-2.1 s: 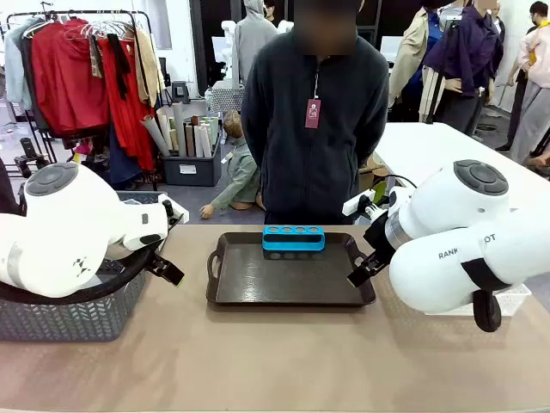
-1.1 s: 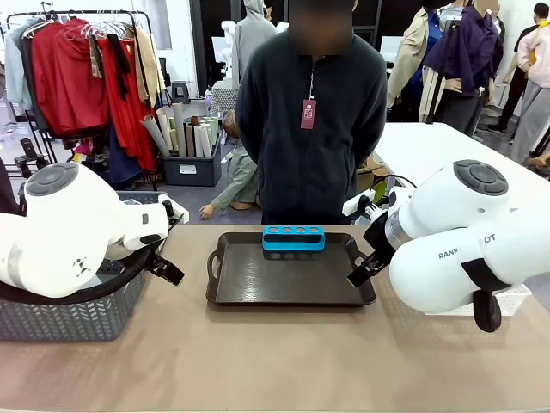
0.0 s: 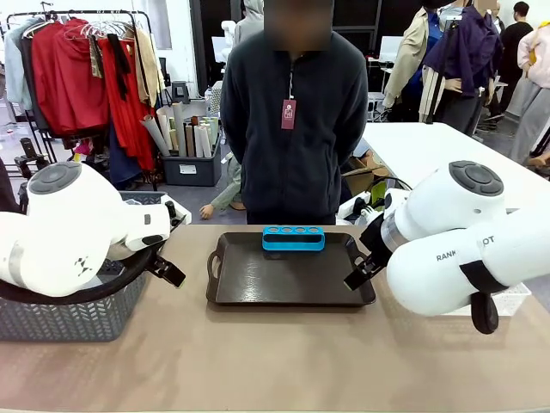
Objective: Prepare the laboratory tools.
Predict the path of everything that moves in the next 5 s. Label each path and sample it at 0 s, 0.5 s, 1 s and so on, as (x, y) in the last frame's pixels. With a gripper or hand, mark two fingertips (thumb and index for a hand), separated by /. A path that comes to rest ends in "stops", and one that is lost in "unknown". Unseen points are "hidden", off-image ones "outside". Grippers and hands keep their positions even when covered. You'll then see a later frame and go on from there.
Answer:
robot's left gripper: (179, 284)/(152, 266) (196, 282)/(169, 264) (208, 248)/(184, 230) (206, 230)/(185, 213) (208, 231)/(186, 214) (213, 230)/(192, 213) (227, 200)/(208, 185) (225, 178)/(210, 162) (230, 168)/(216, 154) (227, 148)/(213, 135) (223, 142)/(209, 128)
robot's right gripper: (366, 257)/(340, 276) (355, 260)/(328, 278) (363, 230)/(338, 248) (376, 203)/(352, 220) (375, 203)/(352, 221) (371, 203)/(348, 220) (363, 179)/(341, 195) (370, 158)/(349, 172) (377, 134)/(358, 147) (384, 115)/(366, 129) (395, 95)/(376, 108)

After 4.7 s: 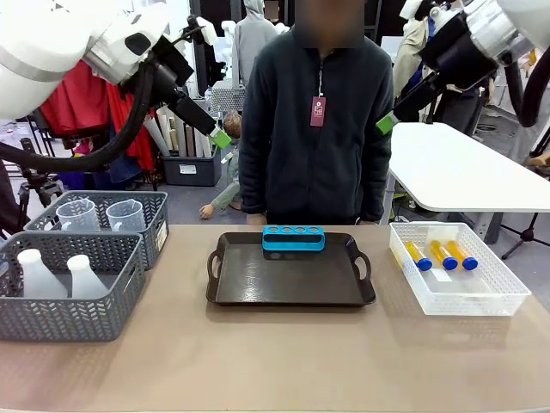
yellow test tube with blue cap: (418, 256) (418, 256) (418, 256) (418, 256) (418, 256) (427, 251) (404, 201) (322, 105) (303, 26) hidden hidden
hand on the left: (265, 229)/(259, 237) (268, 229)/(262, 237) (269, 229)/(263, 237) (268, 229)/(262, 237) (267, 227)/(261, 236) (265, 227)/(259, 236) (260, 228)/(254, 236) (253, 230)/(247, 238) (250, 231)/(244, 240) stops
hand on the right: (357, 235)/(363, 244) (365, 232)/(371, 241) (387, 221)/(393, 228) (406, 202)/(415, 207) (416, 247)/(432, 254) (420, 254)/(438, 261) (403, 187)/(412, 199) (322, 93)/(318, 87) (307, 9)/(302, 10) outside outside
robot's left gripper: (226, 145)/(212, 132) (221, 139)/(206, 126) (219, 133)/(204, 119) (220, 134)/(204, 120) (220, 134)/(204, 120) (193, 148)/(174, 136) (134, 183)/(110, 169) (86, 216)/(60, 202) (89, 215)/(63, 201) (71, 228)/(42, 217) (45, 243)/(10, 236)
robot's right gripper: (388, 107)/(369, 120) (398, 93)/(378, 107) stops

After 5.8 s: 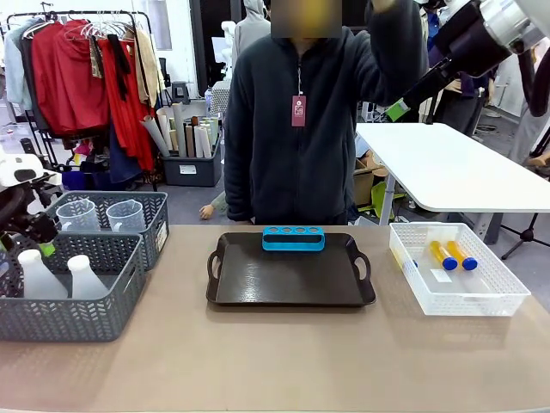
translucent conical flask: (40, 281) (40, 281) (37, 281) (31, 260) (37, 202) (64, 135) (91, 116) (114, 126) (199, 160) (272, 210) (291, 234)
yellow test tube with blue cap: (311, 9) (321, 133) (317, 206) (314, 223) (314, 229) stops
yellow test tube with blue cap: (403, 257) (403, 257) (403, 257) (403, 257) (403, 257) (403, 257) (405, 257) (412, 241) (386, 164) (322, 71) (309, 38)
hand on the left: (251, 235)/(245, 244) (251, 233)/(245, 242) (256, 229)/(250, 237) (264, 226)/(258, 235) (269, 226)/(263, 235) (267, 228)/(262, 236) (264, 226)/(259, 235) (258, 224)/(252, 234) (253, 227)/(247, 236) stops
hand on the right: outside (325, 116)/(321, 118) (317, 187)/(321, 196) (311, 204)/(318, 212) (321, 207)/(332, 212) (363, 216)/(375, 221) (409, 249)/(428, 257) (408, 238)/(424, 247) (380, 152)/(391, 160) (313, 67)/(315, 55) (307, 31)/(309, 19)
robot's left gripper: (47, 253)/(11, 248) (46, 259)/(17, 253) (40, 261)/(24, 257) (34, 241)/(18, 237) (32, 178)/(16, 173) (72, 94)/(56, 89) (91, 84)/(76, 79) (110, 95)/(96, 90) (211, 131)/(199, 125) (280, 189)/(271, 180) (302, 217)/(296, 206)

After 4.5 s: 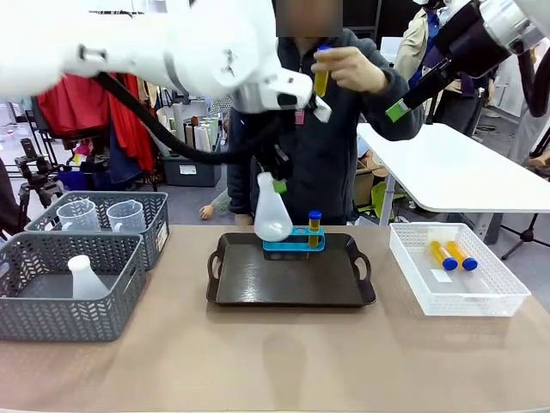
translucent conical flask: (272, 210) (291, 234) (295, 235) (307, 241) (315, 255) (313, 261) stops
yellow test tube with blue cap: (322, 71) (309, 38) (302, 9) hidden hidden hidden (302, 3) (298, 40) (300, 126) (299, 208) (301, 225)
hand on the right: (313, 67)/(315, 55) (307, 31)/(309, 19) (309, 2)/(308, 0) outside outside outside (312, 0)/(308, 0) (302, 25)/(298, 20) (301, 110)/(299, 112) (299, 187)/(299, 197) (299, 202)/(304, 209)
robot's left gripper: (280, 189)/(271, 180) (302, 217)/(296, 206) (303, 216)/(297, 206) (319, 229)/(313, 218) (325, 242)/(321, 232) (325, 248)/(320, 237) (328, 245)/(318, 224) (314, 219)/(301, 196) (268, 189)/(251, 165) (220, 170)/(198, 147) (199, 172)/(172, 152)

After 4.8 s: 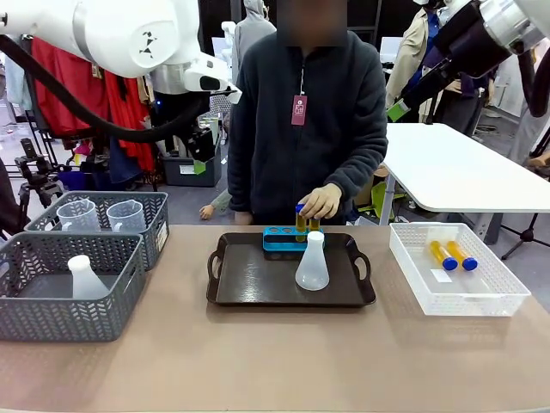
yellow test tube with blue cap: (443, 256) (443, 256) (443, 256) (441, 256) (439, 240) (381, 171) (337, 97) (301, 25) hidden hidden hidden
hand on the left: (252, 227)/(246, 236) (256, 226)/(250, 235) (263, 225)/(258, 233) (262, 225)/(256, 234) (256, 225)/(251, 234) (253, 227)/(247, 236) (251, 230)/(245, 239) (249, 232)/(243, 241) (248, 234)/(242, 242) stops
hand on the right: (300, 202)/(302, 213) (298, 200)/(308, 203) (388, 203)/(402, 213) (427, 251)/(445, 255) (432, 240)/(449, 242) (384, 156)/(389, 164) (340, 77)/(343, 86) (299, 4)/(303, 10) outside outside outside
robot's left gripper: (200, 170)/(174, 150) (204, 171)/(177, 150) (184, 174)/(153, 160) (167, 180)/(134, 174) (153, 199)/(118, 198) (140, 214)/(105, 214) (137, 225)/(103, 226) (137, 227)/(103, 229) (137, 228)/(104, 228) (133, 230)/(109, 230) (125, 232)/(118, 232)

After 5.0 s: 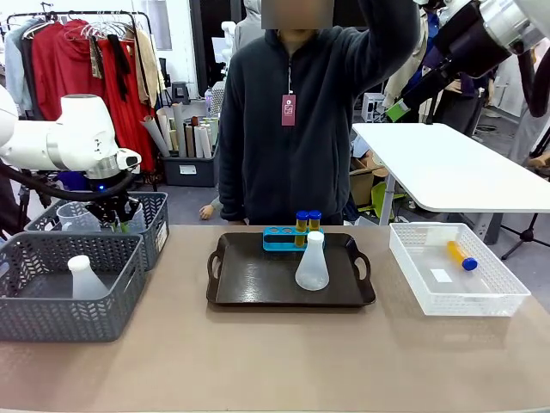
clear measuring cup: (126, 220) (126, 220) (126, 220) (125, 217) (117, 193) (107, 146) (97, 106) (89, 77) (93, 80) (114, 64) (164, 52)
yellow test tube with blue cap: hidden hidden (292, 75) (282, 186) (287, 223) (287, 229) stops
yellow test tube with blue cap: (462, 256) (462, 256) (462, 256) (462, 256) (462, 256) (462, 256) (462, 256) (462, 256) (445, 245) (395, 194) (331, 124)
hand on the left: (245, 235)/(239, 244) (247, 233)/(241, 242) (247, 231)/(242, 240) (249, 229)/(243, 238) (253, 226)/(247, 235) (261, 221)/(256, 230) (264, 222)/(259, 231) (267, 222)/(262, 231) (261, 219)/(256, 228) (254, 222)/(249, 231) (250, 226)/(245, 235)
hand on the right: outside outside (292, 52)/(290, 64) (281, 170)/(280, 176) (283, 208)/(290, 213) (298, 212)/(310, 216) (376, 224)/(393, 228) (443, 242)/(466, 247) (439, 249)/(458, 252) (387, 189)/(403, 192) (325, 110)/(337, 115)
robot's left gripper: (125, 232)/(118, 232) (124, 232)/(119, 232) (125, 233)/(120, 233) (124, 231)/(119, 231) (107, 199)/(102, 199) (93, 147)/(88, 146) (72, 103)/(69, 101) (63, 76)/(59, 74) (65, 82)/(62, 80) (80, 58)/(77, 56) (155, 61)/(154, 58)

